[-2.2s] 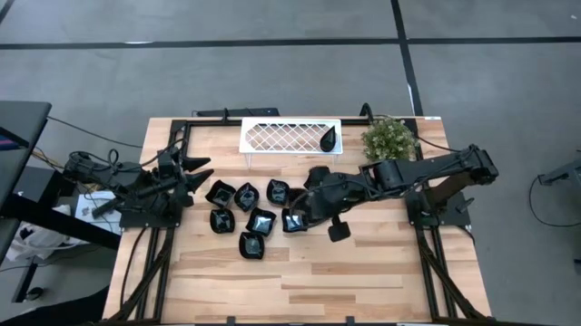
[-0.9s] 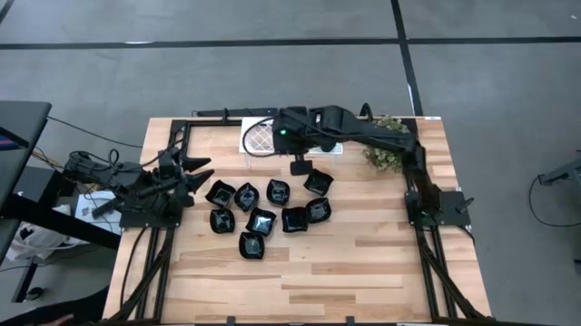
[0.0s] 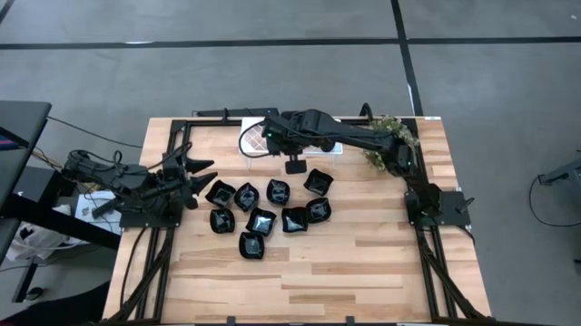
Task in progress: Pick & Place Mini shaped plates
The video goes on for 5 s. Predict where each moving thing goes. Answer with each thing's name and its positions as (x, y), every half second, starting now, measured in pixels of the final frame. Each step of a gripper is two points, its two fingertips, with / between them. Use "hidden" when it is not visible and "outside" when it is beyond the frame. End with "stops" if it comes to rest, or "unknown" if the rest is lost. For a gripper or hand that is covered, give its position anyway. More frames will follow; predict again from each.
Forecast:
right gripper: (292, 126)/(292, 132) (292, 127)/(292, 134) (292, 130)/(292, 136) (292, 131)/(292, 138) (292, 130)/(292, 140) (293, 129)/(293, 141) (296, 133)/(296, 146) (302, 145)/(302, 158) (308, 162)/(308, 174) (315, 181)/(315, 194) (324, 201)/(324, 213)

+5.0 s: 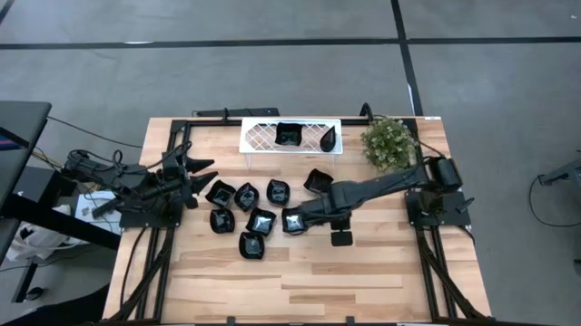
right gripper: (323, 201)/(323, 214) (331, 195)/(330, 208) (333, 199)/(332, 211) (330, 201)/(330, 214) (319, 205)/(321, 218) (309, 208)/(312, 221) (302, 211)/(306, 223) (300, 212)/(303, 225) stops

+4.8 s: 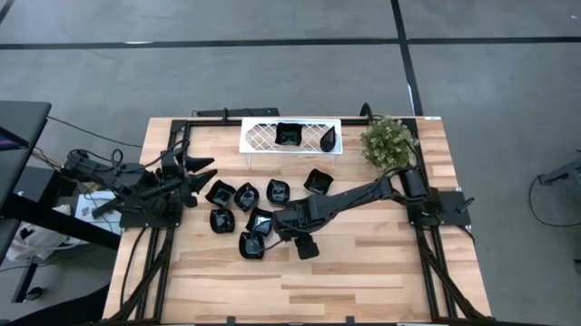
black square mini plate: hidden hidden hidden hidden hidden (280, 196) (278, 166) (289, 128) hidden hidden hidden
right gripper: (299, 215)/(301, 225) (299, 216)/(300, 223) (296, 215)/(297, 221) (290, 211)/(291, 217) (287, 203)/(287, 209) (285, 195)/(286, 201) (283, 166)/(284, 172) (293, 127)/(293, 133) (290, 124)/(290, 130) (288, 129)/(288, 135) (289, 131)/(289, 137)

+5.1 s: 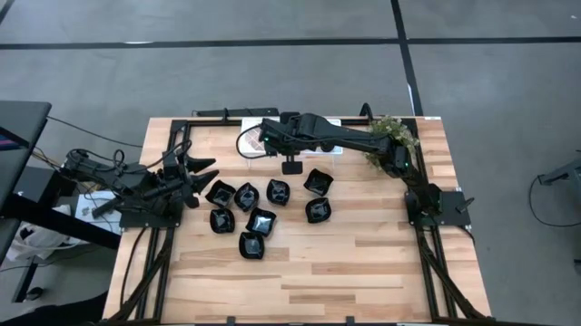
right gripper: (290, 131)/(290, 138) (291, 132)/(291, 139) (292, 132)/(292, 139) (293, 130)/(293, 141) (294, 129)/(294, 142) (297, 134)/(297, 147) (302, 164)/(302, 177) (303, 191)/(302, 204) (308, 191)/(306, 204) (312, 189)/(310, 202) (317, 185)/(315, 198)

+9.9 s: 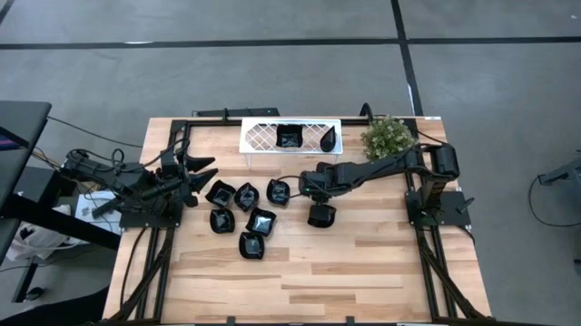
black square mini plate: hidden hidden (302, 188) (300, 195) (290, 185) (280, 147) (289, 121) (287, 132) stops
right gripper: (320, 186)/(318, 192) (312, 185)/(310, 191) (307, 187)/(305, 194) (306, 193)/(304, 199) (296, 183)/(295, 190) (286, 147)/(285, 153) (294, 121)/(294, 127) (292, 131)/(292, 137) stops

